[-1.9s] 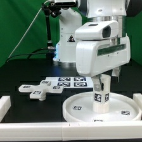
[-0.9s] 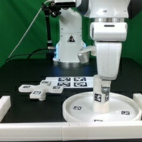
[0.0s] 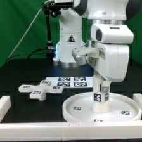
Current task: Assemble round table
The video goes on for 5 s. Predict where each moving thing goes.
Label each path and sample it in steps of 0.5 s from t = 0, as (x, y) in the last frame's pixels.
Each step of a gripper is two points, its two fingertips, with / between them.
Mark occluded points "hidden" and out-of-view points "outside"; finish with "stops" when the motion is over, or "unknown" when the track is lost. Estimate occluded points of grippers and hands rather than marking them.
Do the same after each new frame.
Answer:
gripper: (104, 91)/(99, 86) (102, 91)/(100, 86) (98, 91)/(103, 86) (96, 90)/(107, 87) (95, 89)/(109, 87) (94, 88)/(110, 88) (90, 88)/(115, 87) (81, 76)/(104, 73) (80, 77)/(102, 74) (51, 77)/(73, 72) (46, 79)/(67, 74)

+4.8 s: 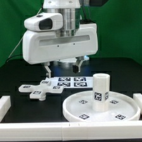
white cross-shaped table base: (41, 90) (41, 90) (41, 90) (41, 90) (41, 90) (41, 90) (41, 90) (41, 90) (41, 90) (42, 89) (55, 79)
gripper: (52, 77)/(73, 73) (35, 81)/(55, 76) (33, 83)/(53, 77) (28, 87)/(47, 82) (31, 88)/(49, 82) (31, 90)/(50, 84) (32, 91)/(50, 85) (32, 92)/(50, 86) (32, 93)/(50, 87) (34, 93)/(48, 88) (39, 89)/(51, 85)

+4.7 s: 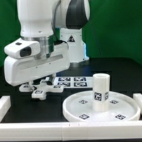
white cross-shaped table base: (42, 89) (64, 72) (82, 58) (85, 59) (90, 61) (96, 63) (100, 65) (101, 64) (101, 66) (100, 70) (100, 72)
gripper: (35, 93)/(47, 88) (48, 80)/(61, 75) (76, 60)/(91, 56) (81, 59)/(95, 56) (90, 61)/(104, 57) (93, 64)/(106, 60) (93, 67)/(106, 63) (93, 67)/(107, 63) (94, 68)/(107, 64) (93, 73)/(106, 69) (93, 75)/(106, 70)

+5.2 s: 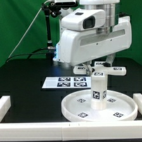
white round tabletop: (99, 107) (99, 107) (99, 107) (100, 108) (101, 108) (101, 108) stops
white cross-shaped table base: (100, 72) (100, 72) (100, 73) (100, 73) (101, 73) (102, 73) stops
gripper: (93, 75)/(106, 70) (93, 75)/(106, 70) (91, 75)/(107, 71) (91, 74)/(109, 73) (95, 73)/(110, 75) (98, 72)/(107, 76) (98, 71)/(107, 77) (100, 61)/(113, 65) (101, 66)/(121, 69) (101, 67)/(127, 66) (100, 67)/(126, 64)

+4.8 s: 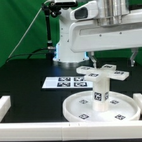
gripper: (100, 68)/(127, 65) (101, 67)/(124, 62) (104, 67)/(118, 61) (108, 68)/(112, 62) (111, 69)/(104, 63) (109, 70)/(99, 64) (107, 74)/(97, 67) (106, 77)/(97, 69) (104, 75)/(98, 71) (100, 75)/(101, 70) (97, 75)/(104, 71)

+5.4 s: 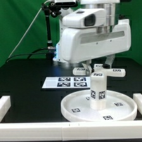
white cylindrical table leg: (98, 91) (99, 91) (100, 91) (101, 92) (101, 92) (101, 93) stops
white round tabletop: (99, 107) (100, 107) (100, 107) (101, 107) (101, 108) (102, 108) stops
white cross-shaped table base: (99, 73) (100, 73) (100, 73) (101, 73) (102, 73) (102, 74) stops
gripper: (92, 75)/(105, 71) (91, 75)/(107, 72) (92, 74)/(110, 73) (93, 73)/(109, 74) (95, 72)/(108, 75) (98, 72)/(105, 76) (101, 72)/(103, 76) (102, 60)/(108, 63) (100, 61)/(113, 63) (96, 63)/(119, 62) (95, 63)/(122, 60)

